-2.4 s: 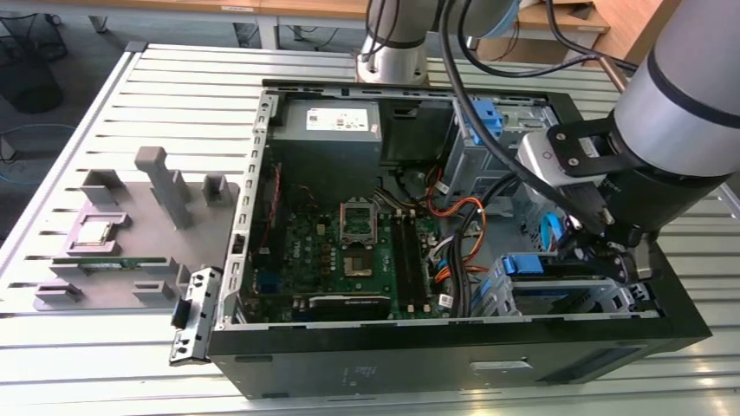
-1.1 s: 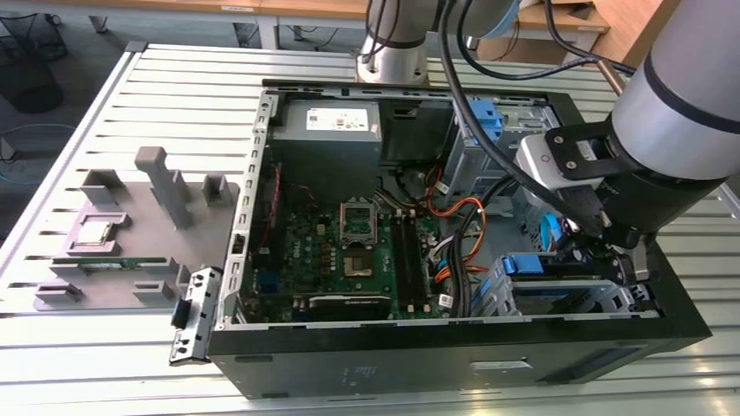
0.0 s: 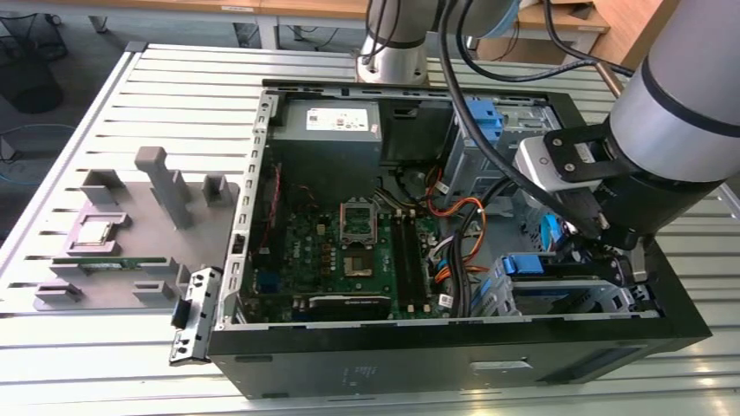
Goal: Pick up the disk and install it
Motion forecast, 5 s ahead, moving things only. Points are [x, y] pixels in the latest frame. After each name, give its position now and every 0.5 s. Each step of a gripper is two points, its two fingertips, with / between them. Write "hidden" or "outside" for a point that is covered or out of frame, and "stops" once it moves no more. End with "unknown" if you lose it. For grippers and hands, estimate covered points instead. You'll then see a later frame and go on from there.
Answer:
gripper: [571, 250]/[573, 256] [570, 250]/[573, 256] [569, 252]/[572, 257] [569, 252]/[571, 258] [568, 252]/[571, 258] [567, 249]/[572, 261] [569, 247]/[574, 260] [575, 240]/[580, 253] [582, 232]/[588, 244] [585, 228]/[591, 240] [587, 226]/[593, 238]

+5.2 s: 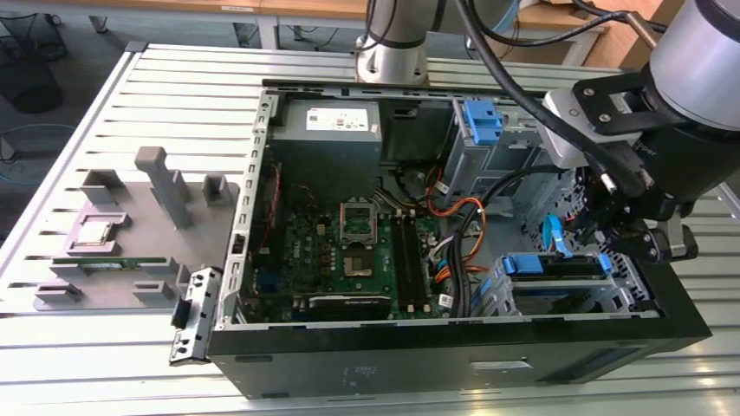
gripper: [587, 225]/[593, 238] [578, 227]/[584, 240] [563, 228]/[568, 241] [558, 228]/[564, 241] [560, 228]/[564, 241] [560, 228]/[564, 241] [566, 228]/[571, 241] [580, 228]/[585, 241] [593, 228]/[598, 240] [598, 227]/[603, 240] [600, 227]/[605, 240]

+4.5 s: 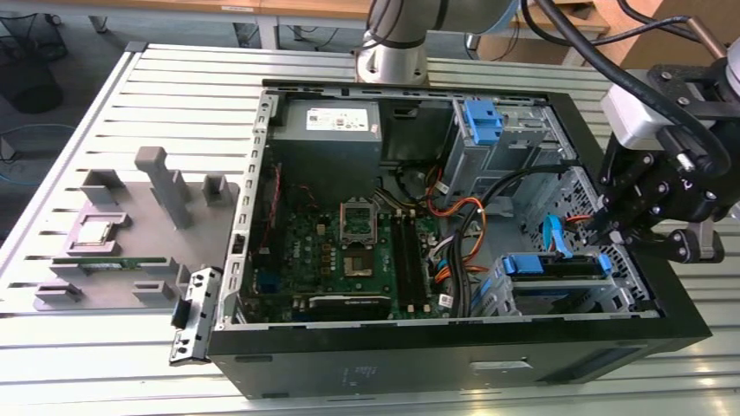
gripper: [598, 227]/[603, 240] [600, 227]/[605, 240] [603, 227]/[608, 240] [604, 227]/[609, 240] [608, 227]/[614, 240] [615, 227]/[620, 240] [619, 226]/[625, 239] [622, 225]/[627, 237] [622, 221]/[627, 234] [621, 217]/[626, 230] [620, 214]/[625, 226]

